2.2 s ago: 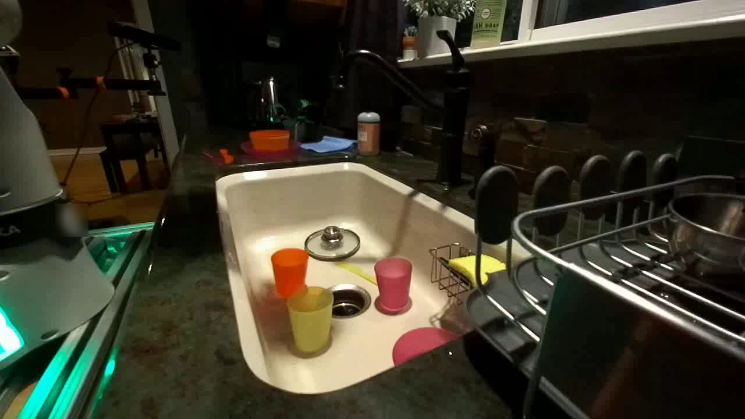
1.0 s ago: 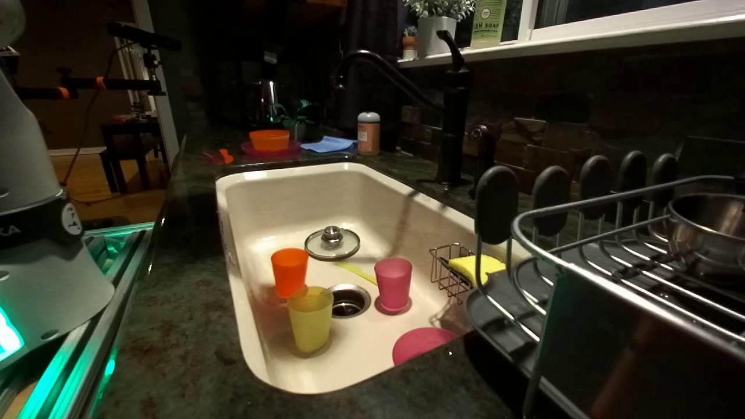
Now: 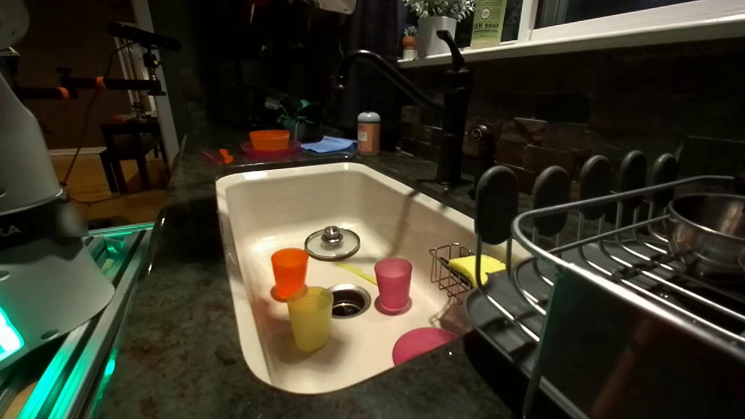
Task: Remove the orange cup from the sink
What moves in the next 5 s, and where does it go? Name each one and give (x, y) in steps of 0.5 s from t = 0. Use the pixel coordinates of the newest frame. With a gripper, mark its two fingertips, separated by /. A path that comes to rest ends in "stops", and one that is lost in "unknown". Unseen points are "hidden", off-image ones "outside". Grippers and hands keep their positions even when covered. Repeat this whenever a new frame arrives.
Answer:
gripper: (268, 126)/(261, 118) (268, 126)/(261, 118) (268, 126)/(261, 118) (268, 126)/(261, 118) (287, 128)/(278, 124) (275, 157)/(276, 144) (278, 198)/(286, 175) (272, 211)/(280, 187) (294, 229)/(298, 203) (307, 251)/(311, 221) (310, 262)/(314, 232)

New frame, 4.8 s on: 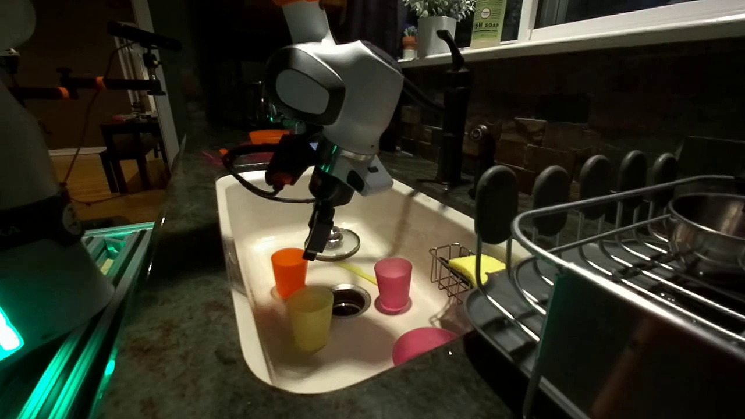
gripper: (309, 257)/(312, 227) (316, 270)/(320, 239) (316, 282)/(321, 251) (307, 286)/(315, 256) (303, 289)/(313, 260) (298, 292)/(311, 265) (290, 291)/(304, 265) stops

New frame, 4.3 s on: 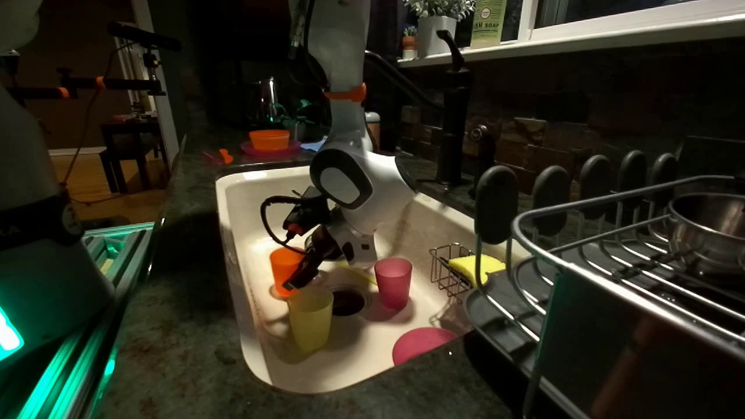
orange plastic cup: (287, 271) (288, 271) (288, 271) (289, 271) (289, 270) (291, 266) (297, 252) (302, 237) (304, 228) (303, 230) (320, 233)
gripper: (287, 287)/(301, 260) (290, 288)/(302, 261) (292, 291)/(303, 264) (288, 294)/(299, 268) (287, 291)/(296, 271) (289, 287)/(298, 267) (285, 270)/(295, 250) (300, 261)/(311, 241) (311, 251)/(323, 230) (313, 253)/(327, 231) (328, 255)/(341, 234)

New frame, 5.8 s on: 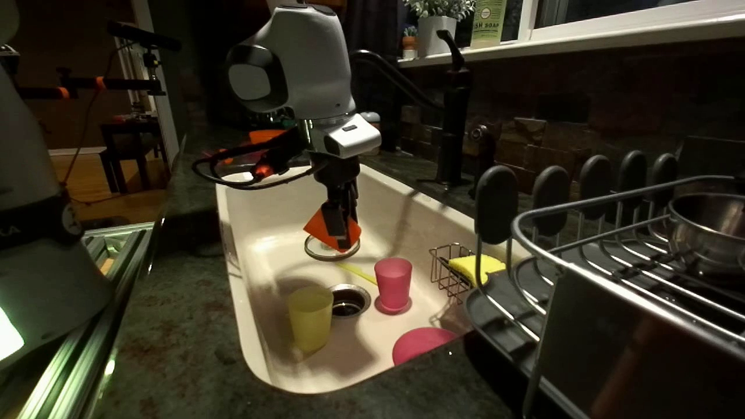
orange plastic cup: (333, 228) (308, 232) (288, 241) (296, 249) (321, 253) (346, 249) (390, 218) (417, 192) (448, 165) (486, 132) (524, 75)
gripper: (346, 246)/(351, 226) (322, 253)/(327, 233) (299, 263)/(304, 242) (309, 271)/(313, 250) (334, 278)/(339, 259) (360, 274)/(365, 255) (409, 243)/(410, 227) (445, 205)/(444, 190) (468, 185)/(463, 172) (518, 142)/(510, 137) (566, 69)/(556, 77)

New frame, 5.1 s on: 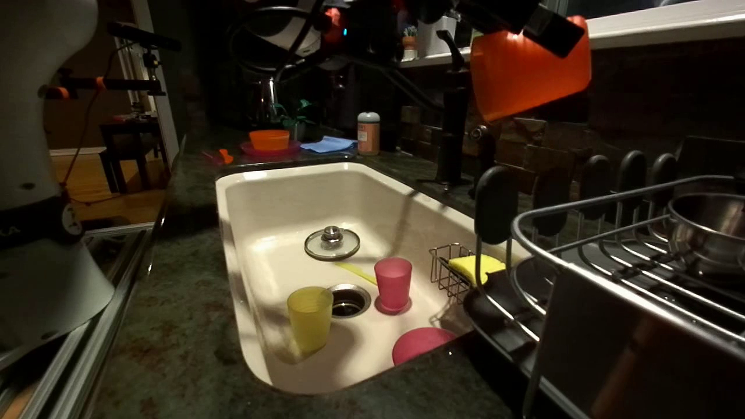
orange plastic cup: (530, 68) (551, 24) (546, 18) (538, 22) (539, 37) (550, 51) (563, 65) (579, 74) (569, 101) (567, 133) (565, 141)
gripper: (572, 57)/(562, 68) outside/(589, 22) outside outside/(582, 24) outside/(596, 19) (599, 6)/(597, 61) (631, 1)/(618, 61) outside/(637, 60) (630, 65)/(617, 101) (636, 102)/(621, 120) (629, 115)/(614, 123)

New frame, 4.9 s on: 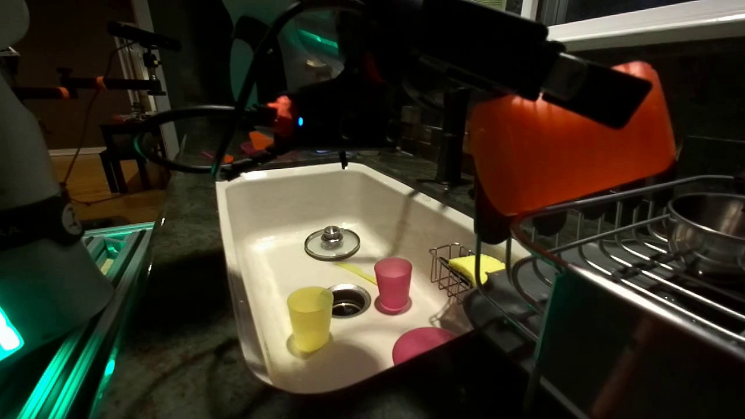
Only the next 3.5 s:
orange plastic cup: (569, 140) (555, 145) (525, 176) (493, 208) (478, 223) stops
gripper: (637, 112)/(622, 123) (608, 116)/(595, 124) (581, 103)/(567, 119) (551, 116)/(547, 124) (530, 102)/(520, 123) (506, 78)/(492, 110) (461, 76)/(455, 102) (456, 13)/(454, 53)

